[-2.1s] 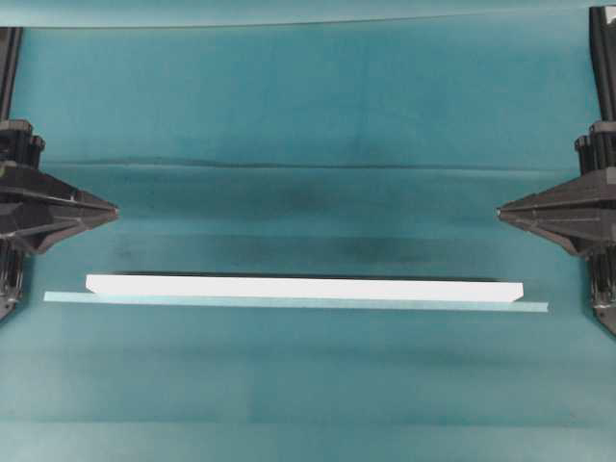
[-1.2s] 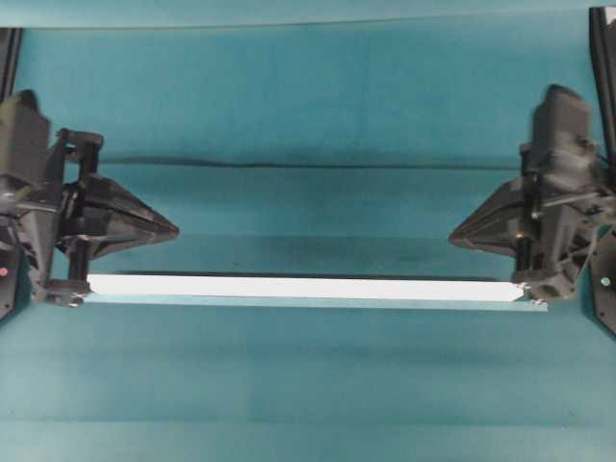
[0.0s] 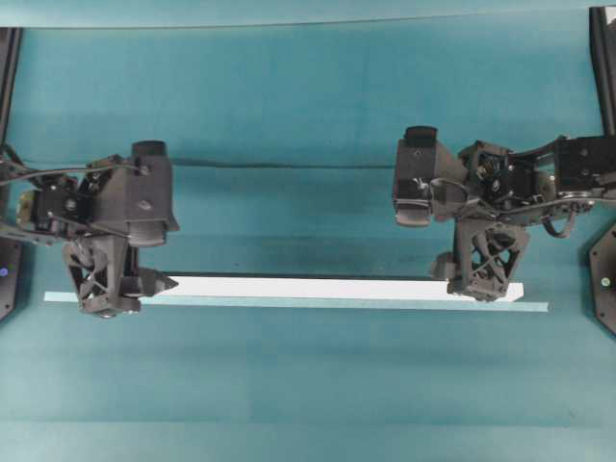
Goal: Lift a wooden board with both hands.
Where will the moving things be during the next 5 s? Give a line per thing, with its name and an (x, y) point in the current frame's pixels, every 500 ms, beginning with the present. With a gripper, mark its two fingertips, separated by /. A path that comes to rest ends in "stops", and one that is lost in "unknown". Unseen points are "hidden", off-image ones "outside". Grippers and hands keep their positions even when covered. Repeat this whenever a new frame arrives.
long white board: (304, 288) (304, 288) (304, 288) (304, 288) (304, 288) (304, 287) (304, 285) (303, 277) (298, 253) (297, 234) (297, 203)
left gripper: (179, 228)/(178, 284) (181, 246)/(181, 298) (181, 257)/(181, 306) (183, 263)/(183, 310) (184, 268)/(184, 308) (184, 273)/(184, 301) (183, 274)/(183, 295) (178, 269)/(178, 285) (160, 246)/(160, 263) (148, 227)/(148, 245) (135, 195)/(136, 217)
right gripper: (429, 217)/(428, 271) (422, 236)/(421, 286) (414, 257)/(412, 304) (413, 267)/(412, 312) (413, 272)/(412, 310) (413, 275)/(411, 302) (413, 276)/(412, 296) (415, 269)/(414, 285) (422, 244)/(421, 262) (429, 225)/(428, 244) (445, 190)/(444, 213)

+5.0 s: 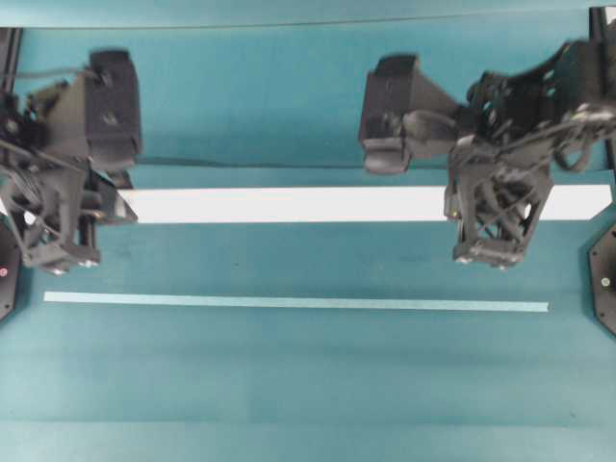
long white board: (297, 204) (296, 189) (294, 175) (294, 172) (294, 196) (295, 228) (299, 245) (301, 261) (303, 276) (305, 284) (307, 286)
left gripper: (136, 196)/(137, 218) (125, 180)/(126, 203) (115, 165)/(115, 188) (111, 162)/(112, 186) (131, 188)/(132, 210) (155, 221)/(155, 239) (168, 238)/(168, 255) (178, 253)/(178, 269) (184, 270)/(184, 285) (187, 276)/(187, 291) (190, 277)/(190, 293)
right gripper: (445, 192)/(444, 214) (450, 177)/(449, 200) (456, 163)/(455, 187) (456, 161)/(455, 185) (437, 183)/(436, 205) (423, 218)/(422, 237) (414, 237)/(413, 254) (409, 253)/(408, 269) (408, 268)/(407, 284) (407, 278)/(406, 293) (408, 279)/(407, 295)

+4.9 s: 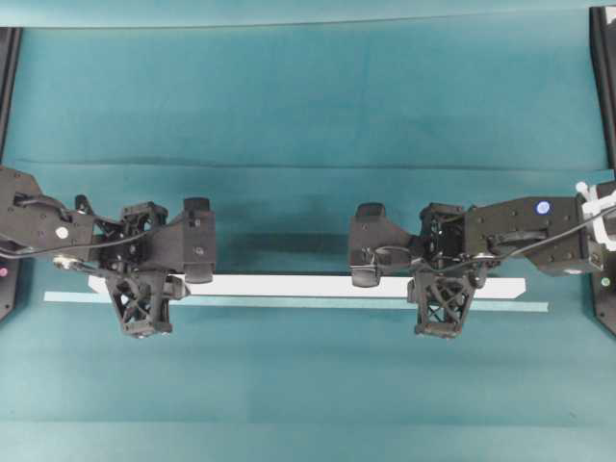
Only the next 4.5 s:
left gripper: (190, 277)/(190, 293) (190, 277)/(190, 293) (189, 277)/(189, 293) (186, 270)/(186, 302) (182, 260)/(181, 307) (167, 240)/(165, 294) (157, 223)/(154, 282) (155, 208)/(151, 271) (153, 190)/(148, 256) (146, 169)/(141, 239)
right gripper: (408, 279)/(407, 295) (407, 279)/(406, 295) (407, 280)/(406, 296) (407, 271)/(406, 303) (408, 258)/(406, 304) (414, 231)/(412, 282) (423, 206)/(420, 263) (439, 183)/(435, 247) (460, 168)/(458, 236) (468, 165)/(466, 233)

